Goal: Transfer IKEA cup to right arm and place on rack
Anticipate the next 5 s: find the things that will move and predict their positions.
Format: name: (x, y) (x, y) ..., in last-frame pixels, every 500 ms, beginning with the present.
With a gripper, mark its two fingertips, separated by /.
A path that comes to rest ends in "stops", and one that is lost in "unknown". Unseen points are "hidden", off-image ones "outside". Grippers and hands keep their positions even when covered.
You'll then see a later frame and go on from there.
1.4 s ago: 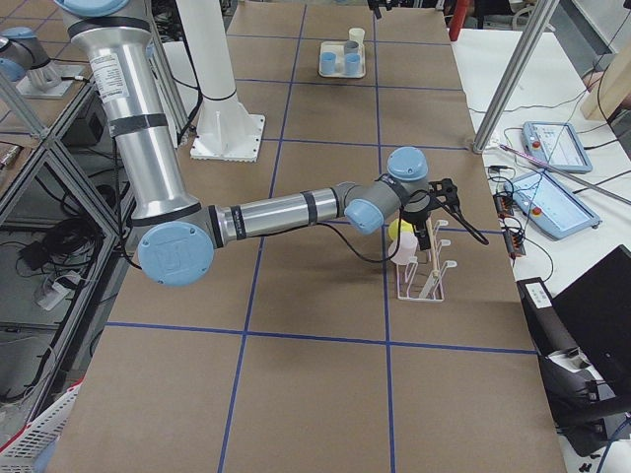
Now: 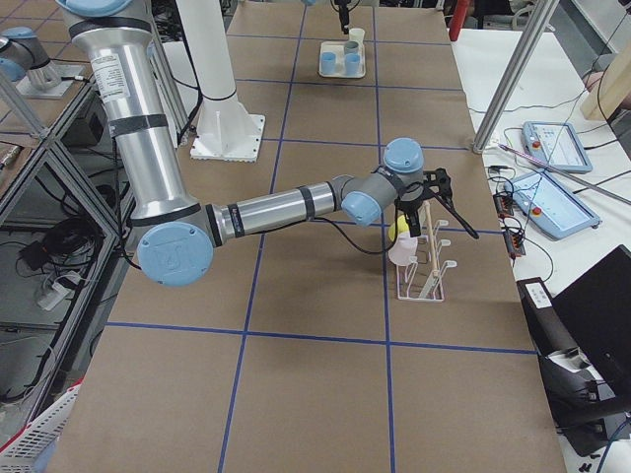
light blue cup: (327, 63) (327, 63) (327, 63) (327, 63) (327, 60) (327, 57) (330, 59) (334, 63) (338, 67) (339, 66) (341, 53)
robot's left gripper: (344, 31)/(346, 34) (330, 42)/(331, 48) (328, 44)/(329, 51) (324, 51)/(325, 58) (322, 55)/(322, 58) (323, 49)/(324, 49) (330, 48)/(330, 48) (333, 57)/(333, 57) (334, 67)/(334, 67) (334, 63)/(334, 62) (337, 54)/(337, 53)
robot's right gripper: (407, 205)/(414, 232) (404, 207)/(411, 233) (404, 207)/(410, 234) (403, 207)/(410, 234) (403, 208)/(409, 234) (402, 208)/(409, 235) (402, 197)/(407, 224) (387, 152)/(388, 179) (372, 119)/(371, 147) (358, 85)/(357, 114) (350, 57)/(349, 86)

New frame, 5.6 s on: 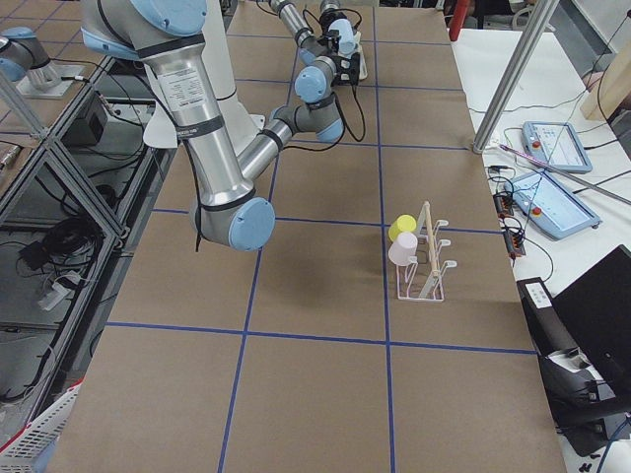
light blue cup: (342, 36) (337, 33) (333, 30) (330, 28) (329, 28) (329, 27) (335, 38) (352, 68) (369, 97) (380, 135) (388, 178)
robot's left gripper: (333, 38)/(333, 38) (325, 32)/(326, 32) (322, 30)/(322, 30) (319, 30)/(319, 30) (319, 29)/(319, 29) (318, 31)/(320, 29) (313, 35)/(328, 20) (330, 34)/(344, 12) (358, 39)/(366, 21) (373, 29)/(375, 20) (381, 15)/(379, 14)
robot's right gripper: (338, 39)/(338, 67) (334, 25)/(334, 54) (331, 19)/(331, 47) (331, 18)/(331, 46) (330, 17)/(330, 44) (330, 19)/(330, 39) (330, 17)/(330, 38) (342, 28)/(342, 49) (364, 78)/(365, 99) (387, 128)/(389, 149) (399, 169)/(403, 191)

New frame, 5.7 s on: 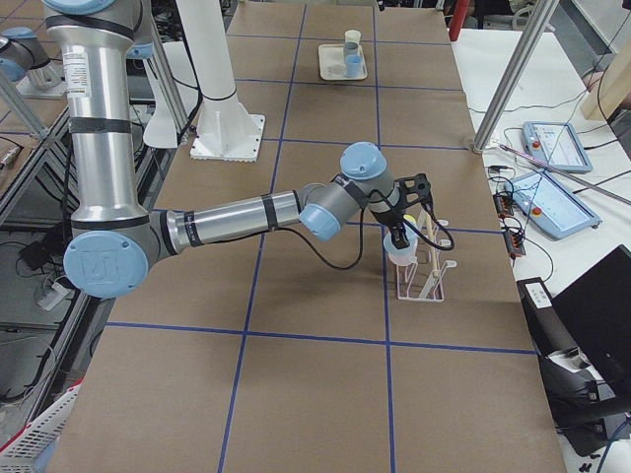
light blue cup: (400, 242) (407, 247) (413, 253) (417, 256) (418, 256) (420, 257) (415, 266) (411, 272) stops
robot's left gripper: (383, 9)/(383, 10) (382, 9)/(382, 10) (381, 9)/(381, 10) (381, 9)/(381, 10) (381, 9)/(381, 10) (381, 9)/(381, 10) (381, 9)/(381, 10) (380, 9)/(380, 10) (384, 5)/(383, 10) (367, 6)/(366, 15) (354, 19)/(355, 26)
robot's right gripper: (401, 223)/(406, 244) (411, 233)/(416, 254) (418, 239)/(422, 260) (421, 244)/(424, 265) (423, 243)/(427, 264) (423, 244)/(426, 265) (420, 242)/(424, 268) (419, 239)/(424, 268) (415, 235)/(420, 264) (406, 233)/(411, 263) (400, 228)/(405, 258)

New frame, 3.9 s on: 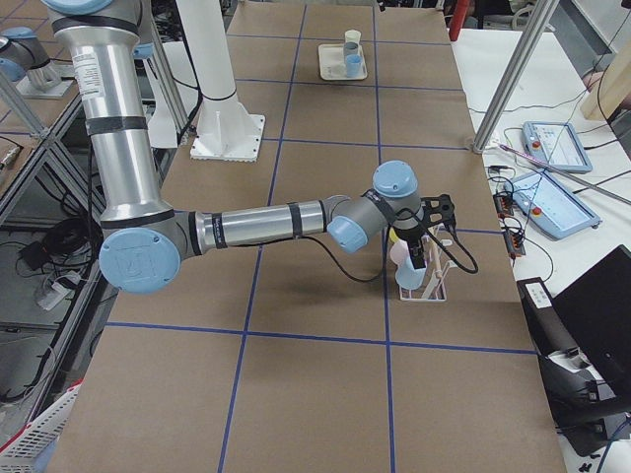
cream cup: (352, 40) (352, 40) (352, 40) (352, 40) (350, 38) (349, 36) (347, 33) (346, 29) (345, 25) (343, 29) (340, 37)
robot's left gripper: (383, 6)/(383, 10) (371, 6)/(369, 14) (356, 16)/(356, 24) (350, 25)/(351, 33) (350, 32)/(350, 37) (348, 35)/(348, 35) (346, 23)/(346, 23) (343, 19)/(343, 19) (343, 19)/(343, 19) (344, 31)/(344, 31) (340, 48)/(340, 47)
robot's right gripper: (416, 235)/(421, 264) (407, 234)/(412, 264) (401, 229)/(406, 259) (398, 227)/(402, 257) (397, 227)/(402, 257) (399, 224)/(404, 253) (400, 218)/(405, 247) (396, 204)/(402, 233) (382, 169)/(385, 197) (368, 122)/(369, 151) (352, 86)/(353, 115)

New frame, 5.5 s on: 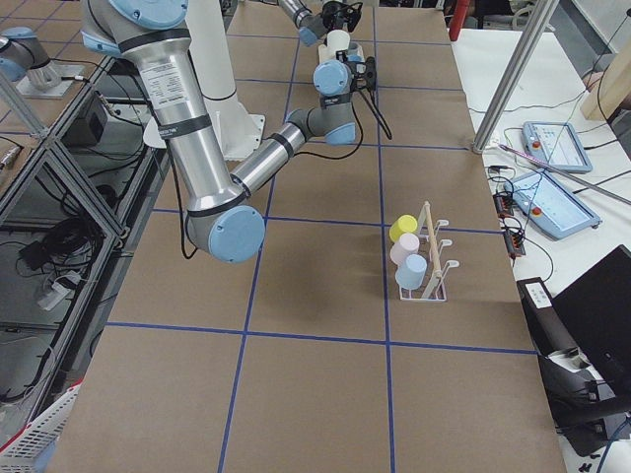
cream cup: (338, 44) (334, 40) (329, 35) (325, 32) (325, 32) (327, 32) (333, 34) (339, 36) (374, 67) (410, 109) (447, 152)
robot's left gripper: (334, 51)/(334, 50) (324, 48)/(325, 47) (319, 45)/(319, 44) (319, 42)/(319, 41) (320, 42)/(320, 41) (320, 43)/(321, 42) (318, 49)/(325, 35) (335, 49)/(347, 25) (366, 46)/(375, 28) (384, 33)/(389, 24) (390, 26)/(392, 22)
robot's right gripper: (345, 61)/(346, 90) (334, 40)/(334, 69) (331, 24)/(330, 54) (329, 23)/(327, 52) (327, 23)/(325, 52) (326, 24)/(324, 49) (326, 25)/(325, 46) (343, 32)/(342, 53) (380, 66)/(382, 86) (409, 105)/(411, 123) (441, 139)/(445, 156)

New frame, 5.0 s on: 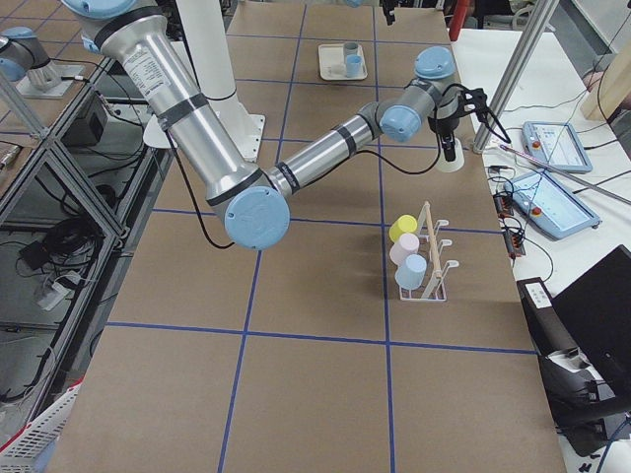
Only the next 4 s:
cream cup: (450, 156) (465, 182) (457, 205) (450, 217) (445, 223) (440, 227) stops
robot's left gripper: (390, 25)/(393, 22) (392, 22)/(394, 20) (392, 21)/(395, 19) (392, 21)/(394, 19) (391, 21)/(394, 18) (391, 20)/(393, 18) (385, 21)/(386, 23) (377, 21)/(377, 28) (356, 28)/(356, 36)
robot's right gripper: (445, 141)/(448, 158) (466, 166)/(470, 184) (457, 194)/(460, 212) (451, 205)/(454, 223) (444, 207)/(447, 225) (440, 204)/(444, 229) (441, 191)/(445, 217) (440, 182)/(444, 208) (439, 179)/(443, 205)

